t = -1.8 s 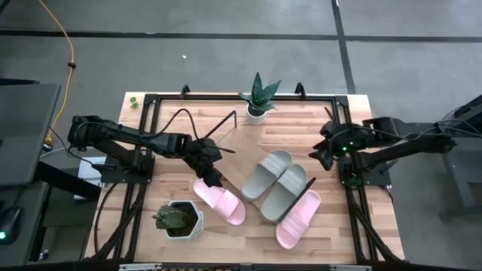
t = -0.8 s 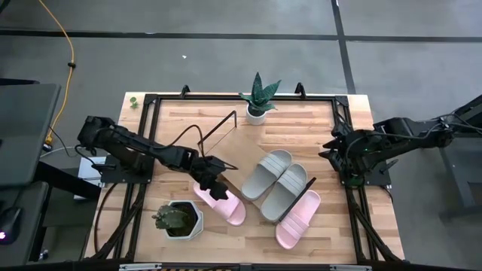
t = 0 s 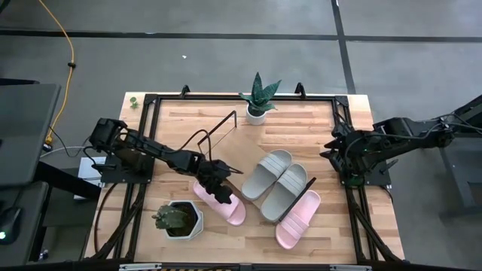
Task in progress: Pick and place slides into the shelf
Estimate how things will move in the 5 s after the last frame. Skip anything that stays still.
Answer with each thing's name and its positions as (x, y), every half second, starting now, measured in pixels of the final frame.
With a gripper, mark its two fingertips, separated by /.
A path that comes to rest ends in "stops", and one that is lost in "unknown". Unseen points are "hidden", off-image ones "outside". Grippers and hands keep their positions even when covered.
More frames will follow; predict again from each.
pink slide sandal: (219, 202) (219, 202) (219, 202) (221, 204) (225, 200) (229, 193) (229, 184) (230, 175) (226, 169) (222, 162) (223, 160)
robot's left gripper: (223, 197)/(230, 204) (224, 200)/(228, 203) (226, 201)/(227, 202) (225, 205)/(225, 205) (229, 206)/(229, 206) (230, 196)/(230, 197) (234, 184)/(234, 185) (226, 183)/(226, 183) (222, 181)/(222, 182) (219, 176)/(219, 177) (217, 174)/(217, 175)
robot's right gripper: (321, 154)/(325, 147) (321, 154)/(325, 147) (321, 153)/(325, 146) (321, 153)/(325, 146) (322, 153)/(326, 146) (320, 151)/(324, 144) (300, 143)/(303, 137) (272, 141)/(274, 135) (254, 134)/(256, 129) (244, 132)/(245, 128) (240, 128)/(241, 124)

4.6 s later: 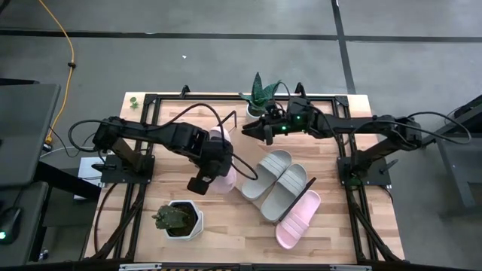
robot's right gripper: (242, 132)/(243, 128) (240, 129)/(241, 125) (236, 136)/(238, 133) (231, 135)/(233, 130) (230, 135)/(233, 131) (227, 136)/(231, 132) (227, 137)/(231, 132) (227, 137)/(231, 132) (227, 137)/(231, 132) (227, 133)/(231, 128) (228, 131)/(232, 127)

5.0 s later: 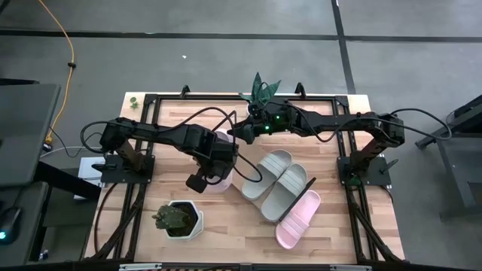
pink slide sandal: (219, 160) (221, 161) (222, 161) (223, 161) (224, 162) (224, 161) (224, 160) (226, 164) (225, 168) stops
robot's left gripper: (215, 174)/(214, 174) (216, 174)/(216, 174) (216, 174)/(216, 174) (219, 173)/(218, 174) (219, 173)/(218, 173) (219, 172)/(218, 173) (220, 171)/(219, 173) (222, 166)/(219, 171) (218, 160)/(215, 165) (215, 156)/(214, 161) (212, 145)/(212, 152)
robot's right gripper: (228, 131)/(232, 127) (228, 131)/(232, 127) (228, 133)/(232, 129) (229, 134)/(232, 129) (230, 138)/(231, 134) (231, 136)/(231, 133) (231, 134)/(231, 133) (232, 135)/(232, 135) (233, 135)/(233, 134) (238, 144)/(239, 142) (234, 164)/(234, 161)

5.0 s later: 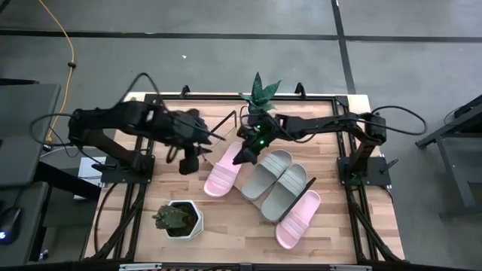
pink slide sandal: (225, 169) (225, 169) (225, 169) (225, 169) (225, 169) (230, 163) (236, 163) (239, 163) (242, 157) stops
robot's left gripper: (212, 145)/(212, 152) (200, 136)/(201, 142) (199, 136)/(200, 142) stops
robot's right gripper: (234, 164)/(234, 161) (231, 169)/(232, 166) (228, 172)/(230, 168) (226, 174)/(227, 171) (226, 172)/(226, 172) (231, 166)/(231, 166) (236, 165)/(236, 165) (240, 163)/(240, 163) (243, 158)/(243, 158) (245, 162)/(245, 162) (245, 166)/(245, 166)

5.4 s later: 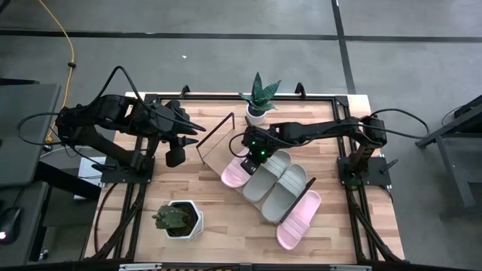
robot's right gripper: (248, 166)/(248, 166) (249, 167)/(249, 167) (248, 168)/(251, 166) (247, 165)/(251, 161) (257, 146)/(262, 141) (274, 149)/(278, 144) (302, 170)/(307, 166) (312, 196)/(315, 193) (321, 211)/(324, 207) (311, 213)/(313, 209) (303, 220)/(305, 215)

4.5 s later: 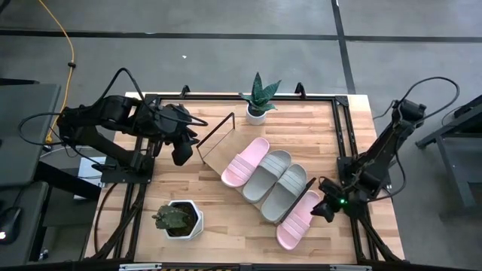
pink slide sandal: (299, 220) (299, 220) (298, 220) (299, 222) (307, 228) (313, 221) (313, 203) (300, 184) (277, 162) (259, 153) (250, 144)
robot's right gripper: (311, 213)/(313, 209) (303, 220)/(305, 215) (299, 231)/(300, 226) (299, 230)/(299, 230) (307, 234)/(307, 234) (321, 230)/(321, 230) (324, 211)/(324, 211) (310, 189)/(310, 189) (281, 170)/(281, 170) (258, 159)/(258, 159) (250, 148)/(250, 148)

